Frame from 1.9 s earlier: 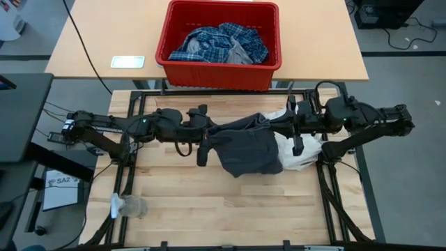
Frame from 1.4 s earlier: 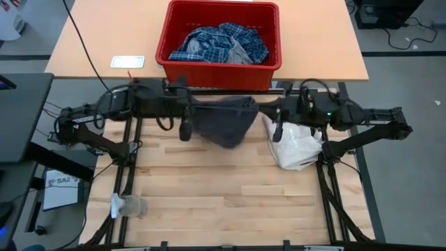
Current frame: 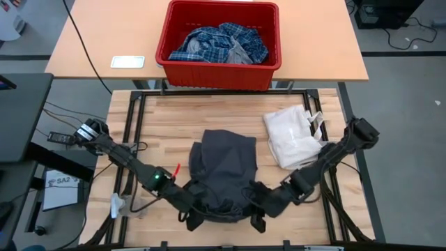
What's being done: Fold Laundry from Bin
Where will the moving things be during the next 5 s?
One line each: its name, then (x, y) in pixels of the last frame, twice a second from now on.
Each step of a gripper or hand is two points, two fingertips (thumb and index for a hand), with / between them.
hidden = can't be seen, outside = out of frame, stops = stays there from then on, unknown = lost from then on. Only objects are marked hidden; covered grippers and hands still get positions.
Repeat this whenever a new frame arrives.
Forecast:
dark gray shorts: (222, 175) (222, 164) (221, 152) (219, 142) (219, 140) (219, 140) (220, 136) (219, 133) (217, 135) stops
robot's left gripper: (209, 213)/(209, 213) (213, 177)/(213, 178) (213, 134)/(213, 134) (211, 123)/(211, 124) (200, 103)/(205, 107) (228, 113)/(232, 118) (235, 127)/(239, 131) (234, 119)/(238, 122) (212, 123)/(216, 127) (206, 130)/(210, 133) (203, 122)/(207, 124)
robot's right gripper: (243, 215)/(243, 215) (248, 175)/(248, 175) (246, 142)/(247, 142) (238, 135)/(238, 135) (246, 122)/(254, 120) (244, 127)/(250, 126) (242, 132)/(245, 131) (234, 135)/(237, 134) (232, 143)/(232, 143) (229, 124)/(229, 124) (233, 123)/(233, 123)

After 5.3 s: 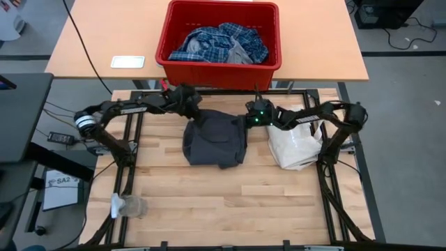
dark gray shorts: (215, 138) (215, 138) (204, 132) (186, 124) (176, 121) (173, 122) stops
robot's left gripper: (205, 115)/(208, 118) (222, 133)/(222, 137) (204, 134)/(205, 135) (185, 122)/(186, 123) (172, 122)/(172, 123) (171, 111)/(172, 112) (182, 94)/(182, 94) (187, 75)/(189, 79) (200, 59)/(203, 62) (204, 42)/(209, 46) (189, 43)/(196, 46)
robot's right gripper: (231, 123)/(231, 123) (233, 114)/(233, 114) (236, 125)/(236, 125) (237, 133)/(237, 133) (236, 135)/(236, 135) (233, 131)/(234, 130) (236, 103)/(236, 102) (238, 87)/(240, 86) (247, 63)/(252, 59) (247, 57)/(252, 55) (235, 43)/(241, 42)

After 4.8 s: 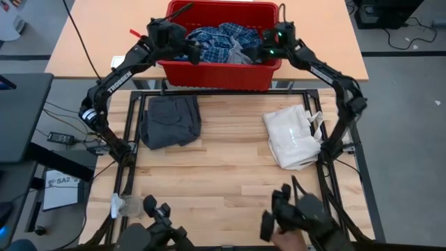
red plastic bin: (220, 45) (220, 45) (220, 45) (220, 45) (220, 45) (220, 45) (220, 46) (225, 53) (226, 58) stops
blue plaid pants: (220, 45) (220, 45) (220, 45) (220, 45) (220, 45) (220, 45) (219, 46) (222, 55) (223, 60) stops
light gray garment: (220, 54) (220, 54) (220, 54) (220, 54) (220, 54) (220, 54) (220, 55) (222, 63) (224, 68) stops
hand on the left: outside (163, 239)/(152, 229) (162, 224)/(149, 214) (154, 217)/(141, 207) (148, 216)/(135, 205) (151, 220)/(138, 209) (160, 235)/(148, 224) outside outside outside outside
hand on the right: (272, 236)/(284, 224) (252, 204)/(266, 193) (248, 201)/(263, 191) (266, 208)/(281, 197) (290, 214)/(305, 204) (299, 222)/(313, 211) (295, 237)/(309, 226) (296, 248)/(309, 238) (301, 245)/(314, 235) (306, 248)/(319, 238) outside
robot's left gripper: (195, 42)/(202, 46) (183, 38)/(190, 43) (175, 38)/(182, 42) (173, 44)/(180, 47) (162, 46)/(170, 47) (172, 52)/(179, 54) (179, 60)/(186, 63) (184, 82)/(191, 85) (186, 78)/(193, 82) (184, 80)/(191, 83) (183, 83)/(190, 88)
robot's right gripper: (240, 50)/(246, 49) (231, 37)/(238, 36) (230, 45)/(236, 45) (246, 41)/(255, 40) (272, 41)/(281, 41) (270, 52)/(278, 52) (265, 65)/(274, 63) (264, 74)/(271, 71) (268, 72)/(275, 68) (272, 73)/(280, 70) (275, 80)/(283, 78)

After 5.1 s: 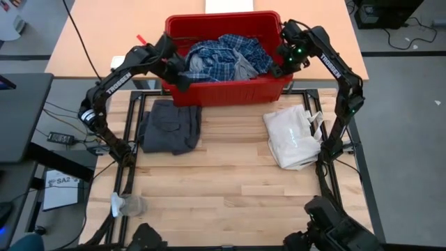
blue plaid pants: (223, 60) (223, 60) (223, 60) (222, 60) (213, 56) (215, 62) (212, 101) (205, 162) (200, 187) stops
hand on the left: outside (179, 229)/(168, 219) (185, 228)/(175, 218) (174, 217)/(167, 208) (168, 238)/(160, 229) outside outside outside outside outside outside
robot's left gripper: (182, 82)/(189, 86) (194, 50)/(201, 53) (203, 70)/(206, 74) (200, 56)/(200, 56) (205, 27)/(205, 27) (208, 15)/(207, 16) (173, 72)/(172, 73) (197, 158)/(196, 158) (180, 186)/(179, 188) (184, 175)/(188, 188) (192, 144)/(200, 154)
robot's right gripper: (275, 78)/(283, 76) (273, 74)/(281, 73) (267, 79)/(276, 78) (263, 83)/(271, 83) (264, 76)/(271, 76) (267, 66)/(273, 64) (266, 69)/(271, 66) (264, 92)/(269, 89) (267, 146)/(272, 141) (259, 175)/(262, 169) (245, 156)/(249, 150)

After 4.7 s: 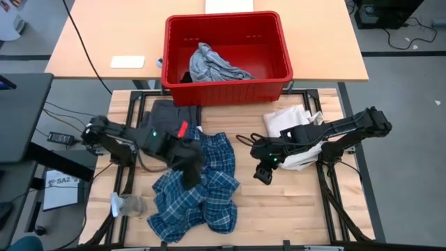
red plastic bin: (226, 59) (226, 59) (226, 59) (229, 52) (230, 36) stops
blue plaid pants: (198, 188) (198, 188) (198, 188) (198, 188) (198, 188) (198, 188) (198, 188) (198, 188) (198, 188) (198, 187) (213, 177)
light gray garment: (216, 68) (216, 68) (216, 68) (218, 58) (220, 40) stops
robot's left gripper: (186, 162)/(193, 174) (197, 123)/(205, 133) (202, 102)/(207, 108) (201, 89)/(205, 94) (207, 66)/(211, 71) (198, 66)/(203, 71) (196, 104)/(201, 109) (197, 136)/(203, 143) (182, 151)/(187, 158) (181, 137)/(186, 145) (187, 115)/(192, 123)
robot's right gripper: (254, 177)/(257, 172) (241, 139)/(245, 135) (250, 110)/(254, 107) (256, 93)/(261, 91) (269, 58)/(275, 57) (258, 71)/(262, 72) (239, 113)/(243, 112) (229, 134)/(234, 131) (219, 141)/(226, 139) (214, 145)/(214, 145) (238, 130)/(238, 130)

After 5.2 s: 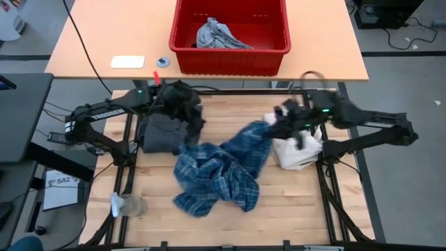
blue plaid pants: (224, 171) (241, 164) (246, 158) (233, 153) (225, 150) (224, 152) (223, 153) (222, 154) (221, 153) (220, 152) (222, 135)
robot's left gripper: (202, 114)/(206, 122) (210, 113)/(214, 120) (207, 102)/(210, 110) (217, 98)/(222, 108) (224, 103)/(225, 105) (212, 107)/(212, 107) (207, 116)/(207, 116) (205, 118)/(205, 118) (205, 112)/(205, 113) (204, 112)/(204, 112) (176, 97)/(176, 97)
robot's right gripper: (263, 136)/(263, 135) (278, 96)/(278, 95) (231, 111)/(231, 111) (218, 99)/(219, 98) (218, 94)/(219, 93) (234, 99)/(237, 92) (256, 128)/(258, 120) (253, 147)/(253, 136) (242, 145)/(243, 133) (236, 137)/(236, 136) (269, 89)/(269, 88)

